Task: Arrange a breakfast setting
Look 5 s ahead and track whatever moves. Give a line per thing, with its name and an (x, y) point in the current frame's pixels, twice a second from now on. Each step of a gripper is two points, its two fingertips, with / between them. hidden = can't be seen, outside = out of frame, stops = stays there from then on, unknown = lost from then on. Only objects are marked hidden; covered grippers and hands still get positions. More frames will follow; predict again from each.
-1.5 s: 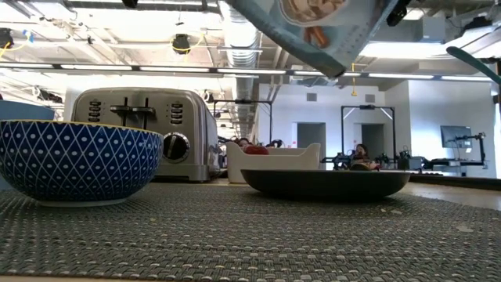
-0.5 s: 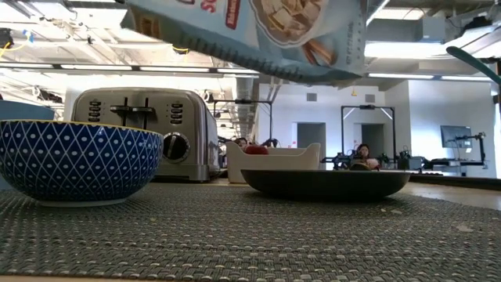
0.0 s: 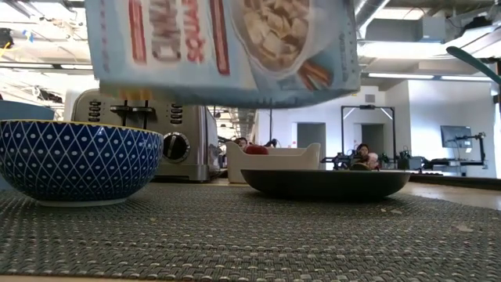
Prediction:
light blue cereal box: (223, 45) (217, 47) (211, 49) (205, 50) (235, 46) (266, 42) (296, 38) (300, 24) (291, 18) (272, 15) (265, 14)
robot's left gripper: outside outside outside outside outside outside (177, 1)/outside (188, 22)/(189, 16) (196, 27)/(195, 17) (200, 39)/(206, 23) (228, 20)/outside
robot's right gripper: outside outside outside outside outside outside outside/(363, 7) outside outside outside outside

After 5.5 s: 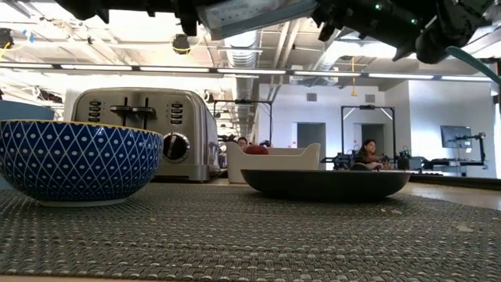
light blue cereal box: (255, 12) (252, 10) (244, 7) (236, 4) (236, 4) (249, 9) (262, 15) (266, 22) (250, 28) (223, 41) (205, 45)
robot's left gripper: (240, 3)/outside outside outside outside outside outside (162, 12)/outside (150, 15)/outside (151, 20)/outside stops
robot's right gripper: outside outside/(293, 7) outside/(294, 0) outside outside outside outside outside outside outside outside

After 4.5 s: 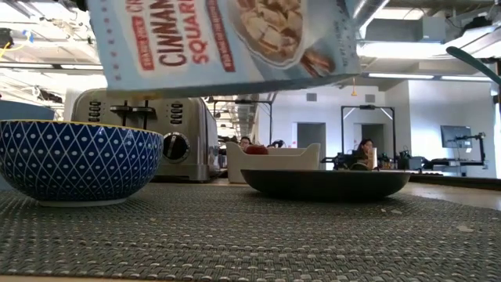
light blue cereal box: (223, 41) (205, 45) (188, 50) (183, 49) (182, 49) (183, 49) (183, 49) (185, 48) (189, 45) (197, 34) (209, 31)

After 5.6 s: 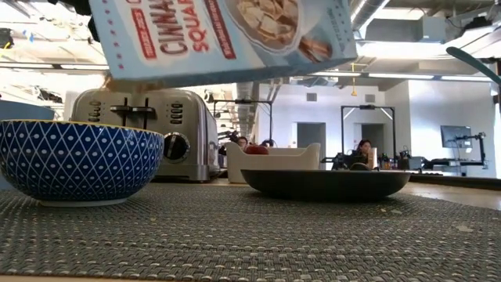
light blue cereal box: (222, 38) (225, 45) (233, 53) (237, 53) (260, 42) (289, 28) (317, 14) (321, 8) hidden hidden hidden
robot's left gripper: (149, 28)/(146, 7) (150, 25)/(148, 3) (152, 27)/(151, 5) (155, 29)/(154, 7) (155, 29)/(155, 7) (156, 27)/(155, 5) (161, 9)/outside outside outside outside outside
robot's right gripper: outside outside/(311, 3) (323, 14)/(318, 19) (326, 15)/(322, 20) (326, 14)/(322, 19) outside outside outside outside outside outside

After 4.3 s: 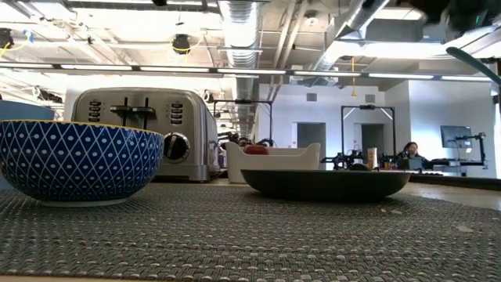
light blue cereal box: hidden hidden hidden (299, 6) (287, 8) (275, 11) (271, 22) (269, 35) (279, 38) (279, 38) (270, 39)
robot's left gripper: outside outside outside outside outside outside outside (224, 3)/(224, 3) outside (242, 5)/(242, 5) (230, 10)/(230, 10)
robot's right gripper: outside outside outside outside outside outside/(324, 16) (341, 11)/(335, 26) (343, 10)/(338, 18) (335, 19)/(334, 21) (317, 18)/(317, 19) (338, 39)/(339, 39)

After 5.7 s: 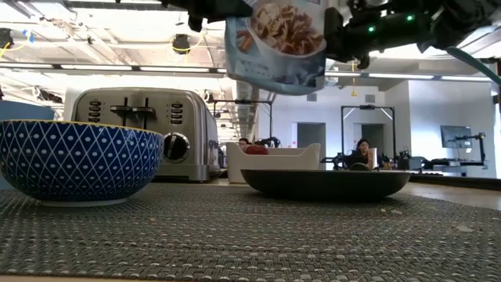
light blue cereal box: (276, 43) (266, 42) (267, 38) (271, 38) (271, 37) (285, 40) (329, 60) (361, 98) (367, 119) (365, 120) (360, 119)
robot's left gripper: (253, 15)/(253, 15) (249, 12)/(249, 12) outside outside outside outside (203, 24)/(207, 16) (208, 32)/(212, 24) (212, 35)/(216, 27) stops
robot's right gripper: (309, 47)/(309, 47) (311, 40)/(311, 41) (332, 42)/(334, 45) outside/(340, 15) outside/(323, 12) (328, 8)/(328, 8) (367, 44)/(368, 44) (390, 99)/(391, 99) (396, 131)/(396, 131) (399, 155)/(400, 155) (381, 125)/(381, 125)

